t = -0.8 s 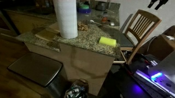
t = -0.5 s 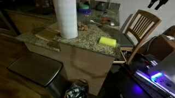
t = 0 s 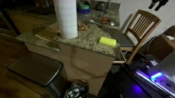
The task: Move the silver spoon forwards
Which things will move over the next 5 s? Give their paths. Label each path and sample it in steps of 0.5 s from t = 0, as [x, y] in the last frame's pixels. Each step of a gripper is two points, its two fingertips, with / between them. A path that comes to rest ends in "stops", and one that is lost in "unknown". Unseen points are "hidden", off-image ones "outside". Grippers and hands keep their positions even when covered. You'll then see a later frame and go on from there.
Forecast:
gripper: [155, 10]/[150, 9] [152, 10]/[152, 8] [155, 12]/[157, 9] [161, 13]/[171, 9] outside outside outside [119, 12]/[119, 14] [109, 18]/[107, 21] [104, 20]/[101, 23] [100, 23]/[97, 26]

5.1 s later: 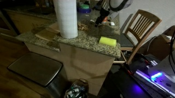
silver spoon: [94, 28] [94, 28] [93, 28] [93, 27] [99, 23] [119, 21] [120, 28] [120, 32] [120, 33] [116, 32] [103, 22]
gripper: [100, 23]/[96, 27] [100, 24]/[96, 28] [98, 25]/[96, 27] [98, 26]/[96, 27] [106, 18]/[105, 19] [129, 18]/[131, 18] [134, 29]/[136, 29] [127, 29]/[128, 30] [129, 29]/[130, 31] [127, 29]/[129, 31] [108, 16]/[108, 18]

